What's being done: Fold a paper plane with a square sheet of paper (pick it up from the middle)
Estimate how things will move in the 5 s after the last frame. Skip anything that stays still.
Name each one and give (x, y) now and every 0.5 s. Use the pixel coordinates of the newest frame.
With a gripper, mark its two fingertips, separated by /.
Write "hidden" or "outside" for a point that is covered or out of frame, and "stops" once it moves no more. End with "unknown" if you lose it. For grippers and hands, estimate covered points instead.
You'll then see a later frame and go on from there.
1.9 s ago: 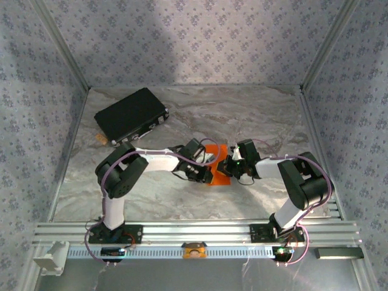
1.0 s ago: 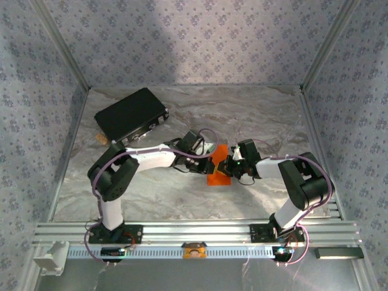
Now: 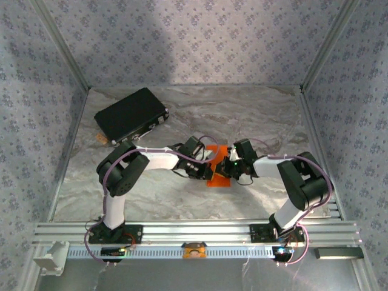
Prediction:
robot's left gripper: (212, 179)/(212, 179) (212, 179)/(212, 179) (212, 179)/(212, 179) (212, 179)/(212, 179) (221, 169)/(221, 169) (219, 175)/(219, 175) (214, 179)/(214, 179) (209, 184)/(209, 184) (206, 185)/(206, 185) (214, 168)/(214, 168) (212, 173)/(212, 173)
robot's right gripper: (215, 171)/(215, 172) (224, 164)/(224, 164) (229, 158)/(229, 158) (222, 167)/(222, 167) (222, 166)/(222, 166) (222, 166)/(222, 166) (221, 166)/(222, 166) (221, 166)/(222, 166) (221, 166)/(222, 166) (222, 166)/(222, 166) (226, 161)/(227, 162)

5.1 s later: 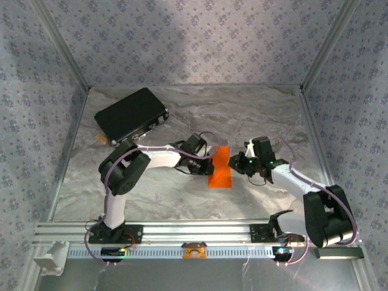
orange paper sheet: (219, 167) (218, 169) (218, 169) (218, 168) (218, 167) (217, 167) (218, 168) (218, 169) (222, 162) (236, 158) (227, 160)
robot's left gripper: (213, 174)/(213, 174) (213, 174)/(213, 174) (210, 173)/(210, 173) (210, 174)/(210, 174) (210, 174)/(210, 174) (210, 174)/(210, 174) (210, 174)/(210, 174) (210, 174)/(210, 174) (205, 159)/(211, 160) (181, 150)/(194, 150) (158, 151)/(176, 147)
robot's right gripper: (228, 164)/(229, 165) (227, 172)/(229, 173) (224, 174)/(229, 177) (224, 181)/(230, 184) (219, 173)/(226, 178) (220, 165)/(225, 169) (221, 164)/(224, 167) (222, 166)/(223, 166) (227, 160)/(227, 160) (237, 153)/(238, 153) (233, 153)/(234, 153)

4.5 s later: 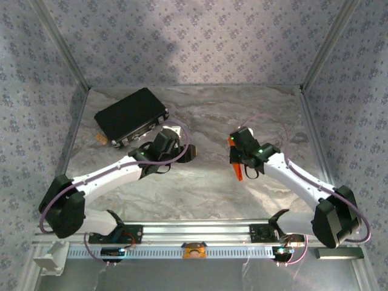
orange paper sheet: (236, 158) (227, 160) (218, 163) (215, 164) (215, 164) (214, 165) (213, 165) stops
robot's left gripper: (181, 150)/(193, 150) (158, 151)/(175, 147) (142, 156)/(159, 148) (159, 160)/(172, 157) (186, 161)/(195, 159) (189, 161)/(198, 159) (193, 163)/(201, 161) (197, 167)/(203, 164) (199, 169)/(205, 166) stops
robot's right gripper: (238, 153)/(238, 153) (233, 153)/(234, 153) (208, 163)/(211, 161) (223, 156)/(227, 157) (224, 162)/(225, 163) (222, 164)/(223, 164) (220, 167)/(220, 168) stops

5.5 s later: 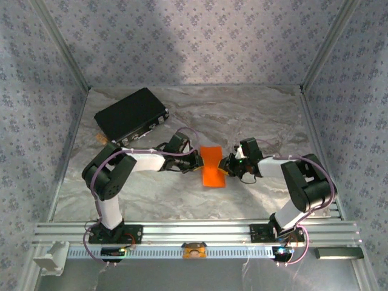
orange paper sheet: (213, 167) (208, 163) (206, 163) (206, 163) (206, 163) (206, 163) (205, 161) (203, 160) (202, 163) (200, 168) (200, 169)
robot's left gripper: (203, 165)/(203, 165) (199, 161)/(199, 161) (197, 162)/(197, 162) (197, 162)/(197, 162) (197, 162)/(197, 162) (197, 162)/(197, 162) (194, 163)/(197, 161) (183, 159)/(193, 154) (188, 153)/(193, 151) (199, 151)/(201, 150) (200, 159)/(201, 159)
robot's right gripper: (218, 167)/(220, 169) (211, 162)/(218, 165) (195, 179)/(203, 171) (196, 185)/(203, 173) (199, 178)/(203, 173) (200, 177)/(202, 174) (203, 176)/(203, 176) (202, 174)/(202, 173) (198, 175)/(198, 175) (197, 177)/(197, 177) (197, 180)/(197, 180)

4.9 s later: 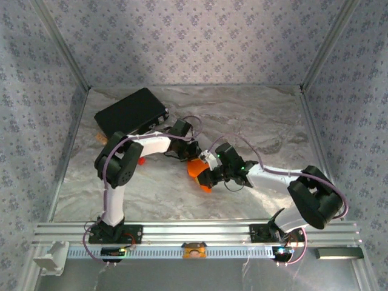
robot's right gripper: (197, 180)/(197, 180) (200, 177)/(200, 177) (203, 174)/(204, 174) stops

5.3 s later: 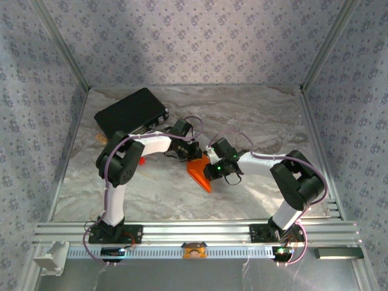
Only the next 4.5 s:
robot's left gripper: (200, 159)/(201, 159) (192, 148)/(194, 148) (201, 167)/(201, 167) (201, 171)/(201, 171) (200, 173)/(200, 173) (198, 176)/(198, 176) stops
robot's right gripper: (206, 175)/(206, 175) (206, 175)/(206, 175) (206, 175)/(206, 175) (206, 175)/(206, 175) (206, 175)/(206, 175) (206, 175)/(206, 175) (205, 167)/(211, 166) (199, 182)/(199, 182) stops

